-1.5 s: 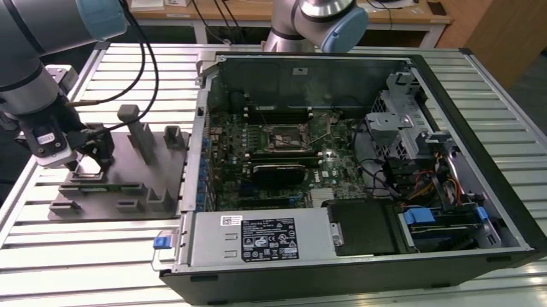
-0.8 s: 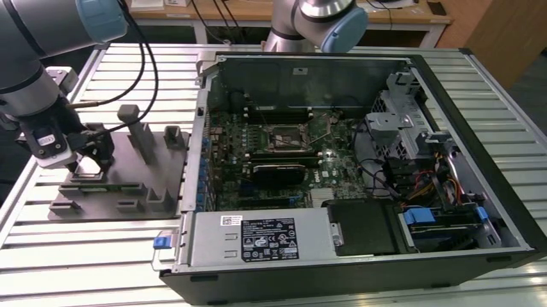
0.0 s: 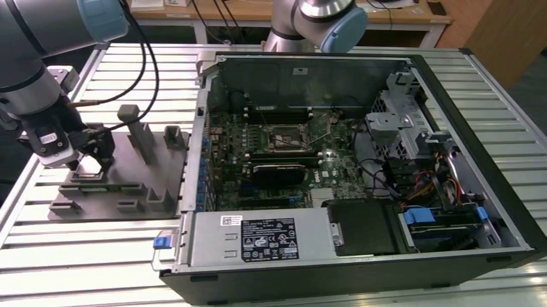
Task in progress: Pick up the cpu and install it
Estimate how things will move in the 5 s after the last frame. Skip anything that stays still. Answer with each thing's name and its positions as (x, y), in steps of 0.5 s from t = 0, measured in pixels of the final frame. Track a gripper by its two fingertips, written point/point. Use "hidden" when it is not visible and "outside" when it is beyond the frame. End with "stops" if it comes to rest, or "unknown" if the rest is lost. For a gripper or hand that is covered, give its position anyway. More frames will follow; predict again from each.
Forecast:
silver cpu chip: (90, 166) (90, 166) (90, 166) (90, 166) (90, 166) (90, 165) (88, 162) (85, 159) (82, 156) (79, 152) (77, 149)
gripper: (108, 166)/(78, 166) (108, 166)/(78, 166) (108, 166)/(79, 166) (106, 166)/(81, 167) (106, 167)/(82, 167) (105, 166)/(82, 166) (103, 164)/(80, 164) (101, 161)/(77, 161) (100, 159)/(75, 159) (98, 156)/(73, 156) (96, 153)/(70, 153)

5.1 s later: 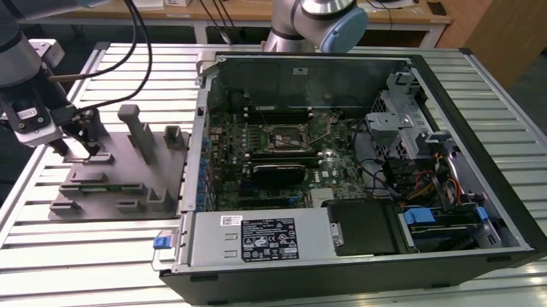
silver cpu chip: (76, 148) (72, 143) (68, 138) (64, 134) (61, 130) (57, 125) (53, 120) (48, 114) (44, 108) (39, 102) (35, 97)
gripper: (95, 152)/(70, 152) (91, 147)/(66, 147) (88, 142)/(62, 142) (85, 138)/(58, 138) (82, 133)/(54, 134) (78, 128)/(50, 128) (74, 122)/(45, 122) (71, 117)/(41, 118) (67, 111)/(37, 112) (62, 104)/(31, 104) (56, 96)/(25, 97)

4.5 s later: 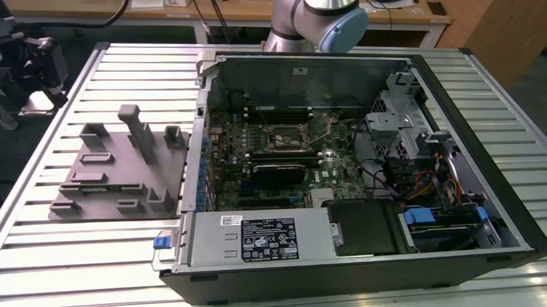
silver cpu chip: (39, 102) (35, 97) (31, 92) (27, 87) (22, 81) (24, 79) (32, 79) (42, 78) (51, 78) (63, 77) (73, 76)
gripper: (62, 104)/(31, 104) (56, 96)/(25, 97) (51, 89)/(19, 89) (47, 82)/(14, 83) (46, 80)/(12, 81) (49, 80)/(16, 81) (56, 80)/(23, 81) (65, 80)/(32, 80) (75, 79)/(42, 80) (86, 79)/(53, 79) (96, 78)/(64, 78)

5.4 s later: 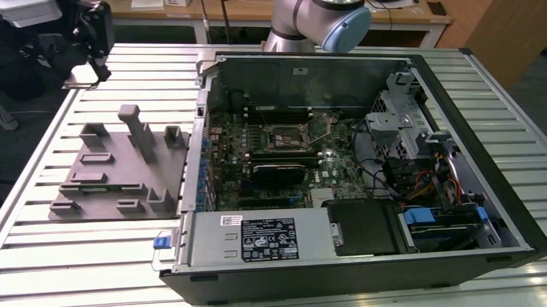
silver cpu chip: (82, 75) (93, 74) (103, 73) (114, 73) (125, 72) (136, 71) (148, 70) (159, 69) (170, 68) (180, 68) (190, 68)
gripper: (104, 78)/(71, 78) (114, 77)/(82, 77) (124, 76)/(92, 76) (134, 75)/(102, 76) (144, 74)/(113, 75) (155, 73)/(124, 74) (166, 73)/(135, 73) (177, 72)/(146, 72) (187, 71)/(157, 71) (198, 70)/(168, 70) (207, 69)/(178, 69)

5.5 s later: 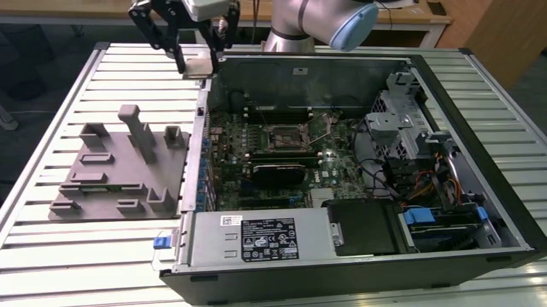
silver cpu chip: (198, 68) (206, 69) (214, 70) (222, 72) (229, 74) (237, 76) (245, 79) (254, 82) (262, 85) (270, 88) (278, 92)
gripper: (215, 70)/(186, 70) (222, 71)/(193, 72) (229, 73)/(201, 73) (236, 74)/(208, 75) (243, 77)/(216, 77) (251, 78)/(225, 79) (259, 81)/(233, 81) (267, 84)/(242, 84) (274, 87)/(249, 87) (283, 91)/(258, 91) (290, 93)/(266, 94)

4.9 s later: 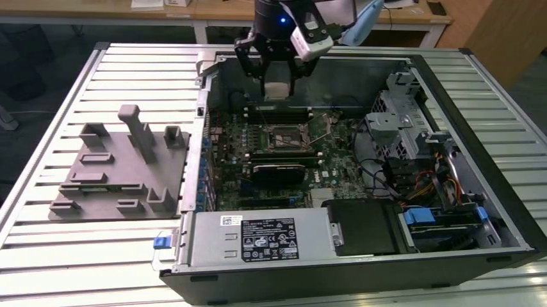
silver cpu chip: (277, 91) (280, 95) (284, 98) (287, 101) (289, 105) (290, 108) (291, 111) stops
gripper: (289, 93)/(265, 93) (294, 96)/(270, 96) (297, 100)/(273, 100) (299, 103)/(275, 103) (299, 106)/(276, 106) (300, 109)/(278, 109) (302, 112)/(279, 112) stops

